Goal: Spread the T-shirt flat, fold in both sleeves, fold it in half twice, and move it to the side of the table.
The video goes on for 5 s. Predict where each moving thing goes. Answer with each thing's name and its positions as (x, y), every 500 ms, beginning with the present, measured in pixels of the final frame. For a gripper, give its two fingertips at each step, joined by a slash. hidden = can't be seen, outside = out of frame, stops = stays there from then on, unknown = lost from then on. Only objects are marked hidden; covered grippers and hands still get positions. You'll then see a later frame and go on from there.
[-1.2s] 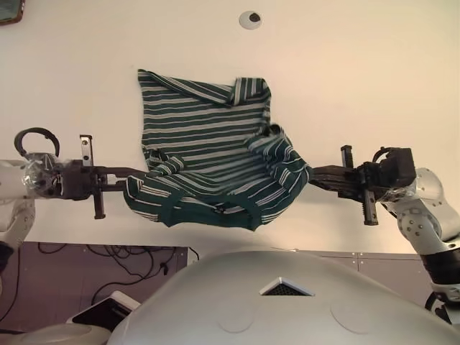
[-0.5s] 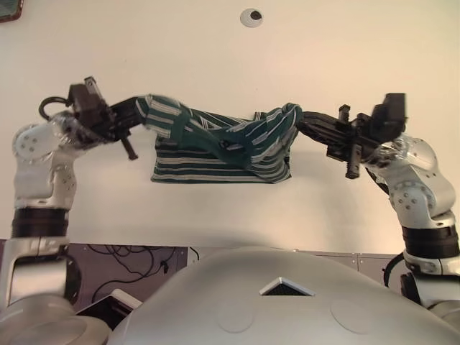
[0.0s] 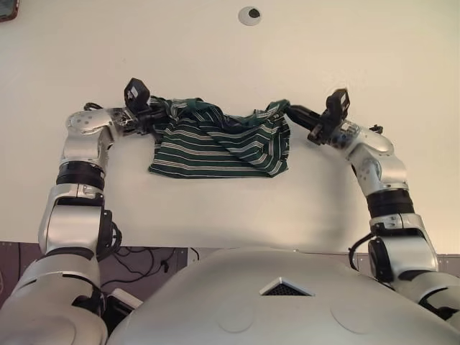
green striped T-shirt: (220, 140) (209, 121) (207, 117) (202, 108) (197, 117) (204, 123) (214, 128) (224, 134) stops
left gripper: (172, 107)/(174, 111) (146, 75)/(152, 75) (154, 80)/(168, 106) (171, 82)/(176, 104) (225, 71)/(217, 78) (218, 69)/(208, 78) (195, 69)/(187, 86) (163, 85)/(159, 105) (152, 176)/(143, 201) (178, 171)/(170, 196) (198, 176)/(191, 193)
right gripper: (287, 106)/(284, 109) (283, 75)/(270, 90) (256, 72)/(247, 98) (256, 101)/(252, 126) (251, 182)/(256, 207) (245, 175)/(250, 199) (240, 146)/(241, 169) (270, 147)/(268, 172) (286, 168)/(285, 193) (270, 163)/(271, 192) (255, 167)/(259, 185)

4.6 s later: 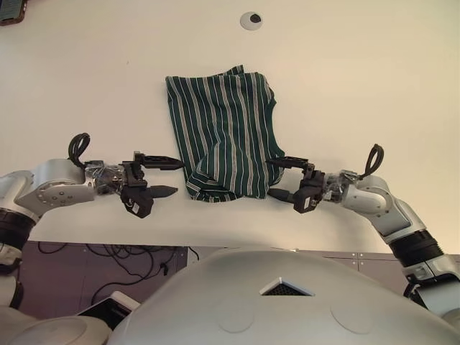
green striped T-shirt: (226, 135) (224, 134) (224, 134) (222, 137) (221, 139) (220, 138) (217, 134) (263, 122) (338, 106) (347, 106) (347, 106)
left gripper: (185, 165)/(178, 190) (201, 179)/(195, 194) (202, 180)/(199, 185) (194, 153)/(194, 159) (186, 127)/(189, 132) (176, 106)/(183, 112) (158, 97)/(171, 104) (115, 80)/(134, 78) (111, 54)/(132, 48) (131, 45)/(156, 40) (130, 20)/(163, 18)
right gripper: (265, 161)/(267, 191) (252, 169)/(257, 184) (251, 178)/(255, 184) (257, 158)/(259, 163) (264, 138)/(263, 143) (270, 111)/(265, 119) (255, 81)/(243, 101) (224, 87)/(217, 114) (367, 44)/(344, 55) (435, 3)/(397, 2) (416, 12)/(383, 8)

